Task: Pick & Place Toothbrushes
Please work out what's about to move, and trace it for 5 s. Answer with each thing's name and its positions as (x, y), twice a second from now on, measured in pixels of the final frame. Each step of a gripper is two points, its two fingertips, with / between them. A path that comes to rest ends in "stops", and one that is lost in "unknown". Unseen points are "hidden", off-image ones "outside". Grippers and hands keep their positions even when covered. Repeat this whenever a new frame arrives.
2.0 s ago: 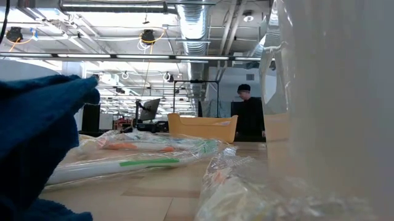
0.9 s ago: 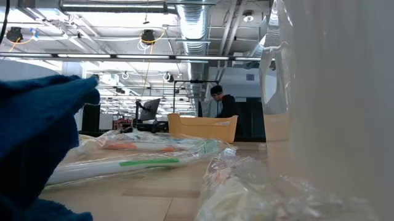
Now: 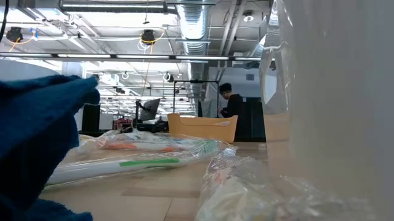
robot's left gripper: outside outside outside (186, 33)/(186, 33) (175, 67)/(175, 67) (175, 115)/(174, 117) (174, 121)/(173, 123) (167, 127)/(167, 128) (166, 140)/(166, 142) stops
robot's right gripper: (304, 13)/(304, 13) outside outside (234, 2)/(234, 2) (235, 17)/(235, 17) (237, 23)/(237, 23) stops

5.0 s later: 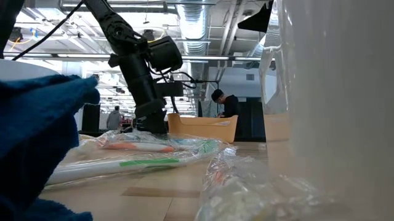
wrapped blue toothbrush: (167, 139) (175, 112) (182, 85) (176, 56) (116, 26) (66, 28) (21, 52) hidden hidden hidden hidden
robot's left gripper: (167, 141)/(167, 141) (190, 121)/(190, 121) (198, 107)/(198, 107) (186, 59)/(186, 59) (137, 48)/(137, 47) outside outside outside outside outside outside
robot's right gripper: (237, 26)/(237, 26) (236, 22)/(236, 22) (236, 15)/(236, 15) (237, 5)/(237, 5) (240, 6)/(240, 6) outside outside outside outside outside outside

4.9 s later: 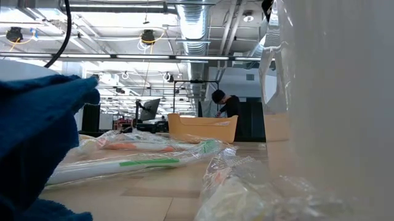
robot's left gripper: outside outside outside outside (63, 36)/(60, 25) (116, 52)/(119, 51) (140, 72)/(141, 76) (157, 97)/(155, 100) (167, 63)/(165, 62) (172, 68)/(170, 66) (179, 95)/(177, 93)
robot's right gripper: outside outside outside outside outside (247, 0)/(247, 0) outside outside (234, 7)/(234, 7) (238, 20)/(238, 20) (229, 42)/(229, 42)

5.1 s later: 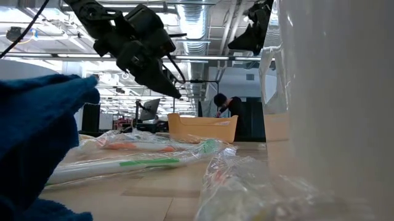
wrapped green toothbrush: (170, 143) (170, 143) (170, 143) (170, 143) (170, 143) (170, 141) (182, 106) (193, 49) (187, 11) (174, 2) (168, 3)
robot's left gripper: (179, 97)/(177, 95) (173, 118)/(170, 118) (176, 130)/(173, 131) (176, 132)/(169, 133) (171, 146)/(165, 147) (170, 146)/(168, 147) (181, 114)/(180, 114) (194, 54)/(194, 53) (206, 1)/(206, 1) outside outside
robot's right gripper: (228, 46)/(228, 46) (227, 44)/(227, 44) (227, 44)/(227, 44) (228, 45)/(228, 45) (228, 47)/(228, 47) (228, 47)/(228, 47) (229, 48)/(229, 48) (228, 46)/(228, 46) (225, 42)/(225, 42) (217, 21)/(217, 21) outside

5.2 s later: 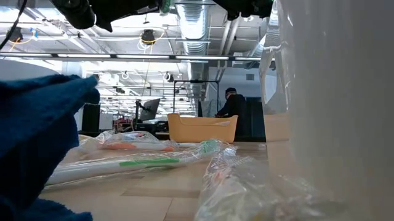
wrapped green toothbrush: (166, 3) (166, 1) (175, 2) (186, 4) (191, 6) (198, 11) (204, 15) (217, 16) (256, 6) hidden hidden
robot's left gripper: outside outside outside outside outside outside (201, 5)/(202, 1) outside outside outside outside
robot's right gripper: outside outside outside outside outside outside outside (211, 7)/(211, 8) outside outside outside

